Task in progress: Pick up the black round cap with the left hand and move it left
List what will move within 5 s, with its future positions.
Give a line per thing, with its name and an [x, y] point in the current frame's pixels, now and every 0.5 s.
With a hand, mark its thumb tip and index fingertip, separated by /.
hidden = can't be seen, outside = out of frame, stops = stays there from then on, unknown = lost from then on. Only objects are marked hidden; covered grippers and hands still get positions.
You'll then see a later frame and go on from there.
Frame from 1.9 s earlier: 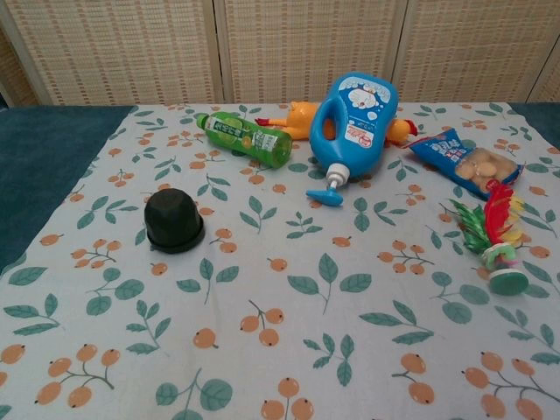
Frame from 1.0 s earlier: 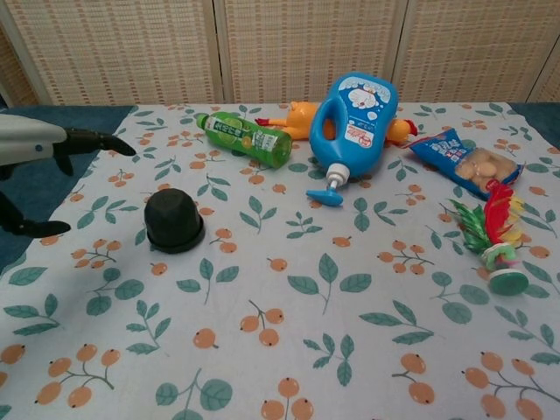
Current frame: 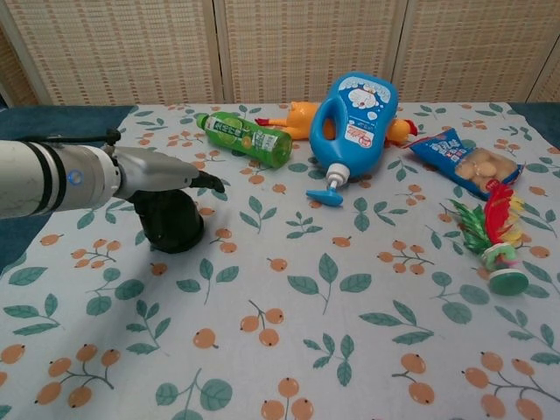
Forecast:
black round cap: [173, 218] [173, 218] [172, 221] [176, 221] [178, 221] [177, 223] [176, 226] [174, 227] [169, 225] [164, 207] [158, 185]
black round tray: [176, 232] [176, 232] [175, 235] [179, 235] [180, 235] [180, 237] [179, 241] [177, 241] [171, 240] [166, 222] [161, 198]
left robot hand: [161, 244]/[223, 191] [160, 250]/[211, 199] [159, 254]/[213, 202] [164, 247]/[222, 198] [164, 248]/[221, 202] [162, 252]/[217, 207] [160, 256]/[209, 221] [158, 256]/[205, 223] [153, 254]/[199, 220] [147, 236]/[194, 201] [140, 213]/[190, 177]

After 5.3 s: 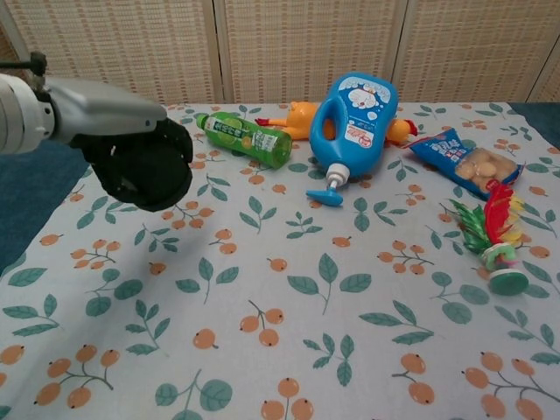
black round cap: [154, 171] [142, 110] [150, 155] [150, 123] [138, 178] [131, 213] [136, 219] stops
black round tray: [157, 184] [147, 125] [155, 170] [155, 138] [141, 192] [135, 228] [140, 233] stops
left robot hand: [134, 198]/[188, 162] [124, 141]/[178, 106] [130, 185]/[188, 150] [129, 153]/[189, 117] [120, 205]/[170, 173] [114, 240]/[160, 208] [120, 236]/[183, 187] [119, 216]/[190, 167] [114, 226]/[175, 173] [112, 230]/[160, 193] [115, 226]/[158, 194]

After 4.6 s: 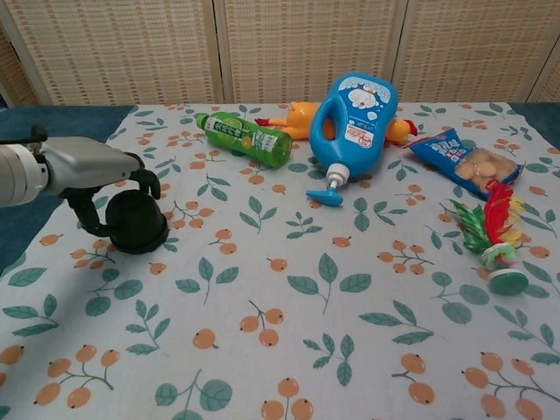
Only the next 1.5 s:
black round cap: [136, 220] [138, 215] [128, 190] [73, 196]
left robot hand: [112, 231]/[157, 198] [116, 225]/[158, 193] [103, 200]/[149, 166] [47, 206]/[93, 173]

